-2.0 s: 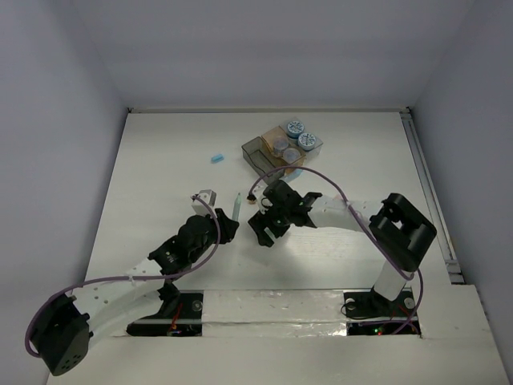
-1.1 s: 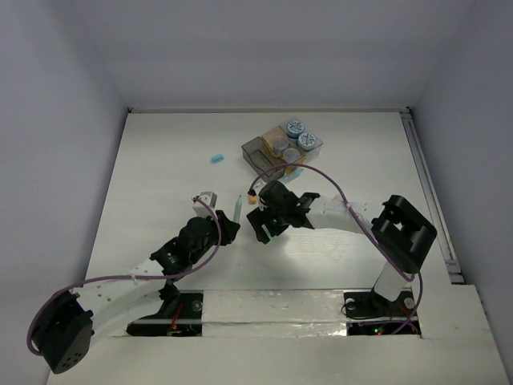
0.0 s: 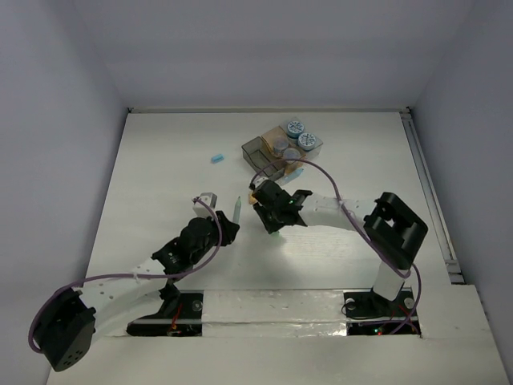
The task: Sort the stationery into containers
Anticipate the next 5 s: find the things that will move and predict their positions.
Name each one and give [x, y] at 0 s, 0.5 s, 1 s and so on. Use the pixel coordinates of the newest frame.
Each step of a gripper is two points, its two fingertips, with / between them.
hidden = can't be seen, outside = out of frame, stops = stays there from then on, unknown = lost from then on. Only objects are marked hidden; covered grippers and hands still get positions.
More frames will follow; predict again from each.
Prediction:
green highlighter body: [237, 212] [252, 213] [269, 211] [272, 206] [267, 204] [264, 203] [261, 204] [256, 207] [256, 209] [260, 207] [266, 219]
green highlighter cap: [273, 231] hidden [277, 172] [271, 170] [269, 176] [268, 179] [263, 185] [257, 190] [258, 190] [261, 191] [263, 205]
left gripper: [240, 225]/[236, 228] [255, 227]/[250, 228] [270, 227]/[267, 229] [273, 223]/[270, 225] [268, 222]/[267, 225] [265, 221]/[264, 224] [262, 221]/[261, 225] [257, 225]/[256, 228] [257, 226]/[256, 230] [262, 225]/[261, 228] [260, 214]/[256, 218]
right gripper: [269, 233]/[277, 229] [272, 190]/[278, 190] [273, 167]/[277, 171] [267, 161]/[270, 165] [265, 167]/[268, 170] [264, 170]/[267, 173] [259, 176]/[262, 180] [252, 183]/[255, 177] [253, 184]/[255, 178] [256, 184]/[259, 178] [256, 198]/[260, 194]

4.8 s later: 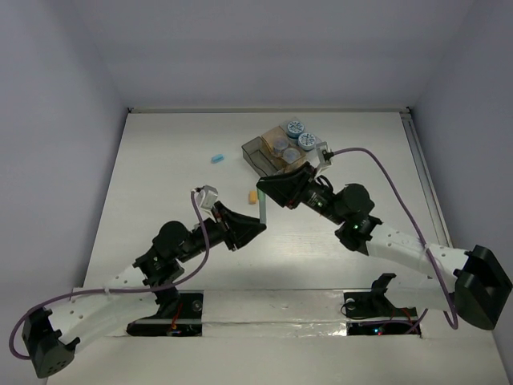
green highlighter body: [262, 207] [272, 237] [274, 212] [266, 162] stops
green highlighter cap: [261, 192] [265, 224] [264, 199] [257, 150] [256, 154] [260, 157] stops
blue highlighter body: hidden [293, 176] [293, 176] [293, 176] [293, 176] [293, 176] [293, 176] [291, 176] [297, 183] [303, 196] [303, 204]
left gripper: [266, 225]/[265, 228] [250, 196]/[244, 203] [237, 192]/[237, 199] [229, 207]/[242, 211] [227, 211]/[243, 215] [227, 212]/[243, 216] [224, 211]/[241, 216] [223, 212]/[239, 216] [229, 214]/[244, 219] [226, 210]/[247, 220] [217, 175]/[236, 195]
right gripper: [256, 185]/[260, 180] [257, 217]/[261, 216] [257, 192]/[262, 194] [250, 142]/[255, 145] [249, 148]/[256, 149] [270, 151]/[279, 160] [292, 167]/[300, 173] [293, 172]/[299, 178] [295, 182]/[302, 186] [296, 191]/[304, 195] [294, 190]/[303, 197]

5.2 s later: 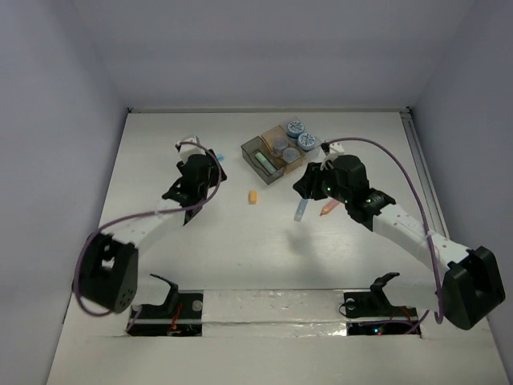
blue highlighter body: [303, 205] [302, 206] [302, 206] [302, 206] [302, 207] [302, 205] [302, 202] [296, 192] [285, 187] [274, 193] [256, 193]
blue highlighter cap: [217, 159] hidden hidden hidden hidden hidden hidden hidden hidden [271, 229] [271, 229]
left gripper: [212, 150]/[227, 177] [213, 153]/[226, 167] [215, 155]/[221, 163] [225, 172]/[229, 178] [256, 210]/[260, 217] [269, 216]/[273, 226] [273, 207]/[279, 221] [273, 201]/[284, 218] [271, 195]/[289, 212] [273, 197]/[284, 208] [266, 206]/[261, 206]
right gripper: [293, 187]/[303, 197] [291, 192]/[304, 203] [290, 194]/[305, 206] [292, 192]/[305, 204] [296, 199]/[312, 207] [298, 204]/[310, 207] [298, 203]/[307, 205] [292, 189]/[298, 192] [280, 180]/[285, 183] [274, 187]/[286, 193] [274, 190]/[297, 202]

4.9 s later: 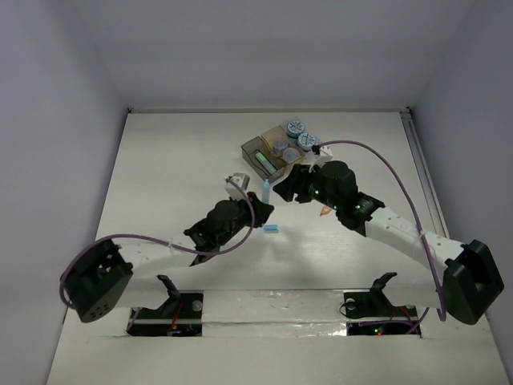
blue highlighter body: [265, 195] [232, 190] [228, 194] [220, 191] [223, 193] [237, 201] [240, 203] stops
blue highlighter cap: [271, 229] [271, 229] [271, 228] [271, 227] hidden [274, 174] [252, 169] [246, 177] [243, 180] stops
left gripper: [274, 207]/[269, 207] [243, 204]/[239, 206] [238, 207]/[236, 211] [232, 205]/[230, 208] [234, 208]/[232, 211] [246, 216]/[245, 219] [248, 219]/[248, 222] stops
right gripper: [273, 188]/[296, 201] [276, 204]/[294, 215] [266, 232]/[280, 234] [267, 232]/[279, 229] [269, 228]/[277, 229] [268, 169]/[272, 172] [248, 165]/[252, 168] [242, 172]/[246, 174] stops

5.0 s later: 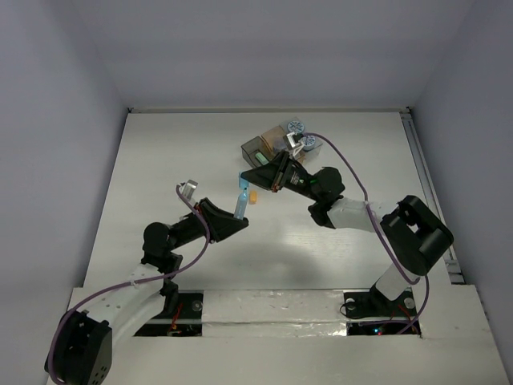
blue highlighter body: [241, 204] [242, 205] [241, 205] [240, 204] [241, 199] [241, 197] [244, 200] [246, 198] [250, 197] [244, 160] [254, 146]
blue highlighter cap: [244, 180] [245, 180] [248, 179] [247, 180] [244, 183] [242, 182] [248, 185] [250, 184] [254, 183] [242, 146] [248, 132]
left gripper: [248, 220]/[248, 224] [248, 221]/[248, 225] [248, 220]/[248, 224] [248, 219]/[247, 223] [248, 215]/[248, 219] [249, 213]/[249, 217] [251, 216]/[251, 220] [252, 215]/[252, 220] [256, 214]/[256, 219] [255, 174]/[254, 178] [265, 155]/[262, 158]
right gripper: [240, 175]/[244, 177] [242, 174]/[245, 176] [245, 172]/[248, 176] [244, 174]/[248, 177] [240, 176]/[244, 179] [240, 177]/[243, 179] [247, 180]/[250, 182] [248, 182]/[255, 176] [251, 180]/[260, 176] [270, 210]/[280, 205] [299, 207]/[305, 204]

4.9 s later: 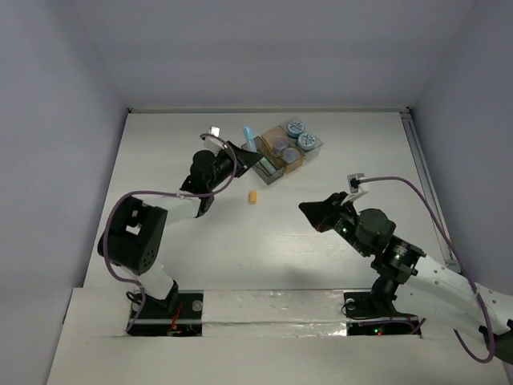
blue highlighter body: [251, 143] [261, 156] [267, 164] stops
blue highlighter cap: [248, 132] hidden hidden hidden [261, 156] stops
orange highlighter body: hidden hidden [331, 205] [331, 205] [331, 205] [319, 206] [300, 208] [281, 209] [269, 223] [261, 223] [254, 217]
left gripper: [263, 154]/[261, 157] [272, 157]/[267, 162] [277, 155]/[271, 165] [288, 144]/[278, 157] [278, 176]/[266, 191] [270, 195]/[255, 203] [269, 198]/[250, 192] [268, 200]/[245, 180] [269, 208]/[256, 202] [262, 207]/[256, 210] [250, 201]/[246, 205]
right gripper: [298, 206]/[303, 204] [301, 209]/[311, 205] [304, 209]/[316, 204] [306, 209]/[321, 217] [314, 206]/[330, 212] [308, 208]/[321, 211] [294, 213]/[304, 215] [281, 219]/[287, 219] [271, 232]/[278, 231] [269, 229]/[284, 230] [269, 217]/[299, 222]

